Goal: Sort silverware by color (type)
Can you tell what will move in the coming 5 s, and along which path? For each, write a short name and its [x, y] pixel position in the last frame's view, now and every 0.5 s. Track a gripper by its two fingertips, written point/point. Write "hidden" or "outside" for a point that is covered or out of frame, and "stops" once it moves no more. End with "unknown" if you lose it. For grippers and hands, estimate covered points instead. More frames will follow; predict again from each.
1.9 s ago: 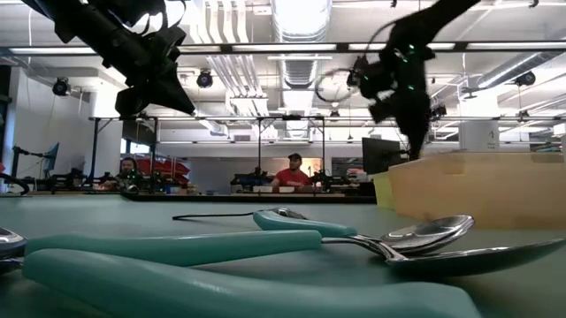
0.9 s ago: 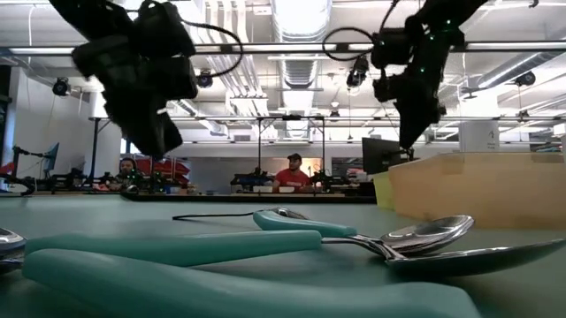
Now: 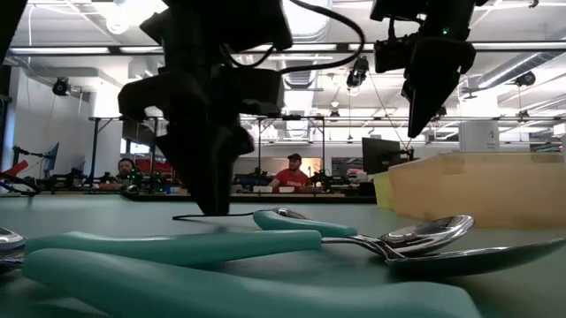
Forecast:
thin dark metal spoon: [242, 215] [248, 214] [253, 214] [249, 214] [245, 215] [226, 193] [257, 115] [266, 102] [275, 88] [281, 81] [284, 79]
robot's left gripper: [220, 213]/[213, 213] [241, 218]/[226, 222] [251, 209]/[237, 214] [258, 208]/[246, 214] [238, 242]/[237, 242] [234, 199]/[234, 199] [261, 115]/[261, 115] [283, 82]/[283, 82] [291, 72]/[291, 72] [289, 76]/[289, 76] [287, 80]/[288, 78]
robot's right gripper: [416, 132]/[414, 135] [414, 133]/[412, 135] [431, 152]/[428, 152] [447, 170]/[444, 169] [446, 173]/[446, 172] [445, 172]/[446, 172] [299, 68]/[304, 79] [286, 45]/[293, 65] [289, 58]/[298, 75] [293, 68]/[293, 69] [294, 66]/[294, 66]

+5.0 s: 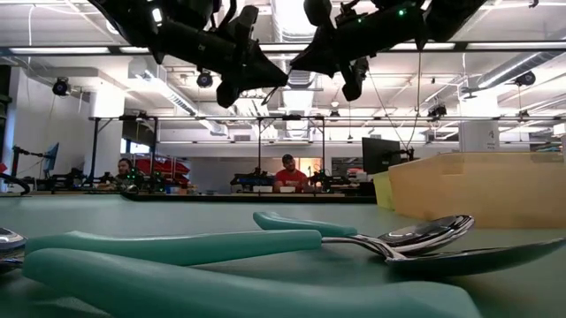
thin dark metal spoon: [284, 79] [348, 95] hidden hidden hidden hidden hidden hidden hidden hidden hidden
robot's left gripper: [287, 80]/[288, 78] [284, 83]/[286, 79] [283, 84]/[284, 81] [283, 85]/[284, 81] [265, 116]/[266, 113] [213, 63]/[210, 53] [165, 63]/[162, 44] [237, 105]/[202, 93] [259, 173]/[219, 165] [327, 168]/[304, 175] [296, 224]/[274, 234]
robot's right gripper: [294, 66]/[294, 66] [343, 93]/[343, 93] [411, 124]/[411, 124] [443, 166]/[444, 166] [409, 149]/[412, 147] [407, 142]/[411, 142] [429, 125]/[426, 127] [459, 109]/[453, 113] [461, 108]/[457, 112] [461, 109]/[457, 112] [451, 95]/[448, 101]

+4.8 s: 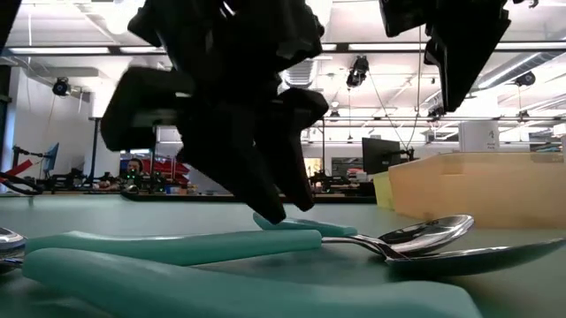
teal-handled spoon: [363, 231] [355, 227] [328, 204] [295, 148] [268, 78] [249, 64] [248, 66] [248, 64] [258, 58] [264, 55] [309, 67]
teal-handled spoon: [294, 249] [310, 244] [330, 237] [325, 236] stops
robot's left gripper: [305, 208]/[283, 217] [261, 252]/[246, 260] [262, 240]/[262, 239] [260, 156]/[265, 152] [267, 85]/[273, 80] [245, 79]/[251, 75] [238, 77]/[244, 73] [240, 77]/[246, 74] [252, 71]/[258, 67] [260, 64]/[265, 60] [274, 70]/[292, 55]
robot's right gripper: [457, 104]/[454, 108] [445, 88]/[443, 94] [446, 88]/[442, 94] [418, 85]/[416, 89] [272, 21]/[281, 34] [260, 34]/[268, 48] [261, 37]/[269, 50] [262, 39]/[270, 52] [264, 44]/[272, 56] [264, 56]/[267, 61] [275, 74]/[276, 75]

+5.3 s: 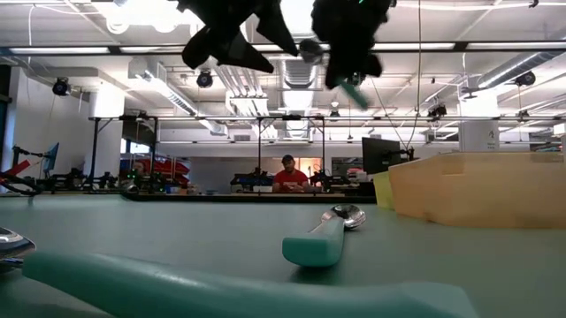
teal-handled spoon: [335, 75] [453, 23] hidden hidden hidden hidden hidden hidden hidden hidden hidden
teal-handled spoon: [325, 236] [325, 236] [325, 236] [325, 236] [325, 236] [325, 236] [325, 236] [304, 233] [284, 231] [264, 229] [211, 204]
robot's left gripper: [275, 68]/[297, 52] [248, 86]/[265, 79] [248, 86]/[265, 77] [251, 92]/[268, 73] [277, 173]/[304, 162] [314, 179]/[345, 186] [314, 187]/[358, 187] [313, 266]/[345, 276] [328, 294]/[338, 296] [275, 243]/[282, 246] [218, 206]/[222, 209]
robot's right gripper: [326, 86]/[327, 87] [446, 40]/[445, 42] outside outside outside outside outside outside outside outside outside

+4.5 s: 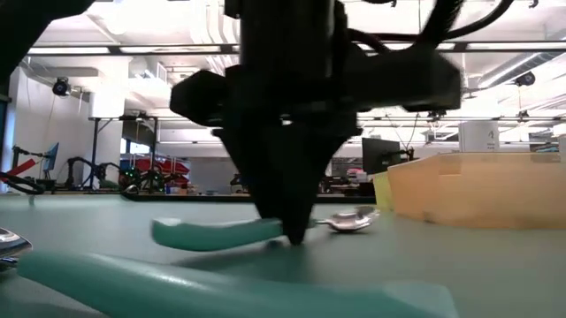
teal-handled spoon: [264, 229] [211, 204] [209, 200] [238, 118] [241, 115] [250, 113] [250, 112] [332, 78] [414, 43] hidden hidden
robot's left gripper: [275, 243]/[282, 246] [218, 206]/[222, 209] [209, 210]/[212, 210] [248, 118]/[249, 114] [252, 110]/[254, 106] [260, 109]/[261, 105] [261, 108]/[262, 104] [262, 106]/[264, 99] [248, 122]/[250, 107] [254, 102]/[255, 83] [81, 50]/outside
robot's right gripper: outside outside outside [375, 109]/[389, 120] [280, 66]/[293, 85] [252, 70]/[271, 94] [249, 86]/[262, 100] [260, 102]/[262, 104] [350, 61]/[352, 63] outside outside

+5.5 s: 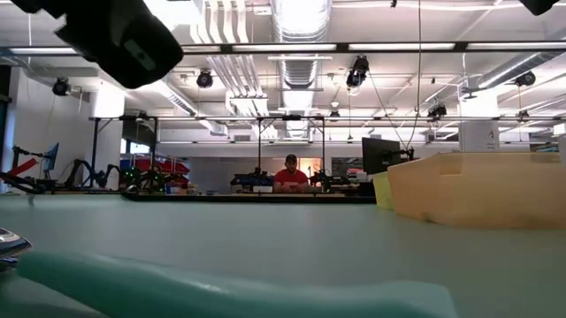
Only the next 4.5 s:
teal-handled spoon: [190, 284] [190, 284] [190, 284] [187, 279] [185, 274] [159, 230] [170, 98] [173, 68] [206, 53] [233, 41]
robot's left gripper: [93, 43]/outside [137, 55]/[108, 24] [135, 81]/[84, 45] [94, 237]/[5, 239] [57, 299]/outside [116, 252]/[116, 252] [165, 109]/[165, 109] [171, 77]/[171, 77] [203, 68]/[203, 68] [238, 41]/[238, 41]
robot's right gripper: outside outside outside outside outside outside outside [278, 25]/[291, 48] [252, 30]/[264, 49] [247, 29]/[262, 52]

